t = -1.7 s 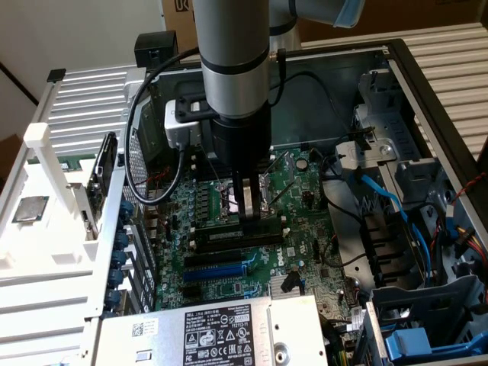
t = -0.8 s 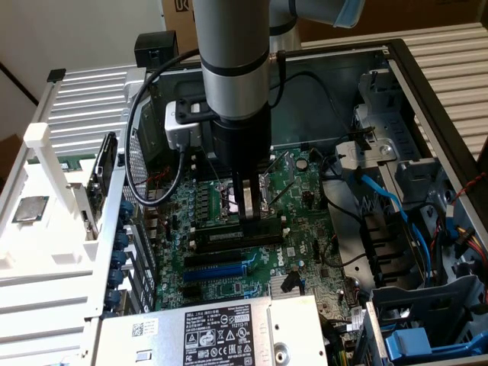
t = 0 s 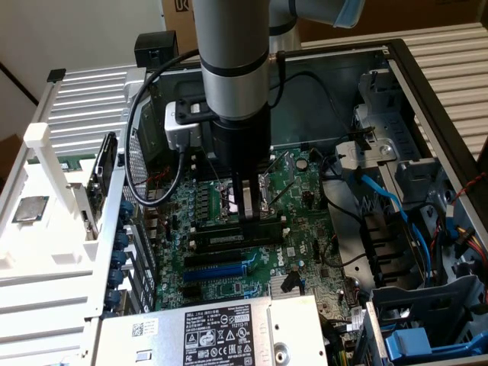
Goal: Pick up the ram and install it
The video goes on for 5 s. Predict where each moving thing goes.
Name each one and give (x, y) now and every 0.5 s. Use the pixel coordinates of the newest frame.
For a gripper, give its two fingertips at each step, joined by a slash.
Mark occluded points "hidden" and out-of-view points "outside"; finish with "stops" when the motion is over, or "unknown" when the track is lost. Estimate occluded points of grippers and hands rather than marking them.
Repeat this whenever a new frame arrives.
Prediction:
black robot gripper: (250, 238)/(249, 225) (248, 236)/(247, 221) (247, 233)/(246, 217) (247, 230)/(246, 213) (247, 230)/(246, 213) (247, 229)/(246, 216) (246, 226)/(246, 219) (244, 225)/(243, 221) stops

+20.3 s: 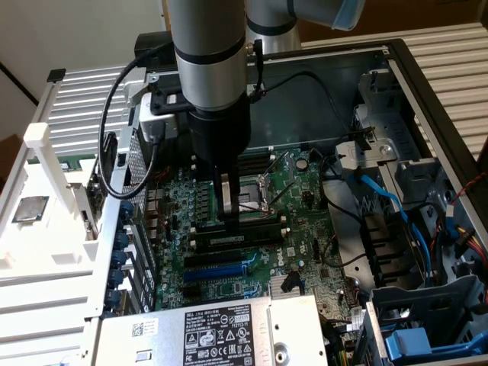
black robot gripper: (232, 228)/(231, 224) (225, 230)/(224, 226) (221, 231)/(221, 227) (220, 232)/(219, 228) (219, 232)/(219, 228) (219, 233)/(218, 229) (219, 233)/(218, 229) (219, 234)/(218, 230) (219, 232)/(218, 229) (220, 228)/(219, 224) (225, 225)/(224, 221)

